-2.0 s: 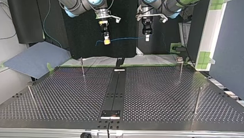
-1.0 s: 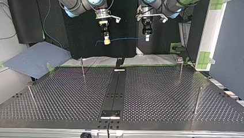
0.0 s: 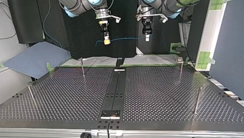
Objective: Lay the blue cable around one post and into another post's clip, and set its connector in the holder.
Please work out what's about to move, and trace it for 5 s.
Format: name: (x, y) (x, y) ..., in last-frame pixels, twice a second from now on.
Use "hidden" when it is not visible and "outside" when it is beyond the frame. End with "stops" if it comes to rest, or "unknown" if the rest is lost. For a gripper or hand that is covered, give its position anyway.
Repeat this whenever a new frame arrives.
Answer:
blue cable: (140, 38) (140, 38) (140, 38) (140, 38) (140, 38) (140, 38) (141, 37) (142, 35) (142, 34) (144, 39) (146, 45)
robot's left gripper: (147, 40) (147, 40) (147, 40) (147, 40) (147, 40) (147, 40) (147, 40) (153, 37) (153, 36) (156, 42) (162, 50)
robot's right gripper: (107, 42) (107, 42) (107, 42) (107, 42) (107, 42) (107, 42) (107, 42) (112, 41) (113, 39) (116, 42) (118, 49)

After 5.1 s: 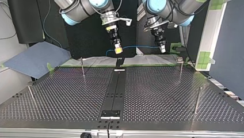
blue cable: (146, 47) (151, 55) (158, 61) (169, 66) (178, 70) (181, 75) (184, 84) (186, 91) (187, 97) stops
robot's left gripper: (163, 51) (171, 61) (187, 69) (210, 75) (226, 77) (222, 85) (228, 98) (224, 107) (228, 108) (232, 108) (227, 106)
robot's right gripper: (119, 50) (119, 58) (120, 62) (127, 66) (134, 72) (140, 76) (144, 82) (147, 87) (150, 97) (149, 99) (148, 96)

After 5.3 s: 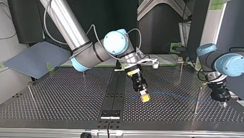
blue cable: (185, 98) (184, 97) (182, 95) (179, 96) (172, 97) (167, 97) (163, 96) (160, 92) (156, 90) (152, 86) (149, 84)
robot's left gripper: (223, 105) (220, 102) (214, 100) (212, 92) (205, 92) (201, 92) (200, 91) (198, 91) (198, 90) (195, 90) (195, 90)
robot's right gripper: (145, 96) (143, 93) (141, 91) (131, 89) (120, 91) (108, 90) (100, 84) (95, 78) (86, 70) (71, 63) (63, 58)

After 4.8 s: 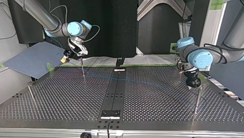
blue cable: (150, 84) (148, 84) (148, 78) (148, 77) (145, 81) (145, 82) (147, 82) (148, 82) (149, 82) (150, 81) (151, 80)
robot's left gripper: (195, 90) (195, 90) (194, 90) (192, 90) (191, 90) (191, 90) (190, 90) (190, 90) (189, 90) (193, 87) (202, 75)
robot's right gripper: (66, 60) (62, 53) (68, 42) (66, 41) (59, 48) (57, 50) (64, 51) (66, 51) (69, 53) (72, 53) (76, 53)

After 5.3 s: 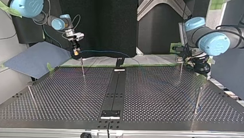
robot's left gripper: (203, 77) (221, 84) (237, 89) (221, 85) (215, 76) (209, 67) (212, 58) (215, 57) (214, 57) (214, 57) (202, 56)

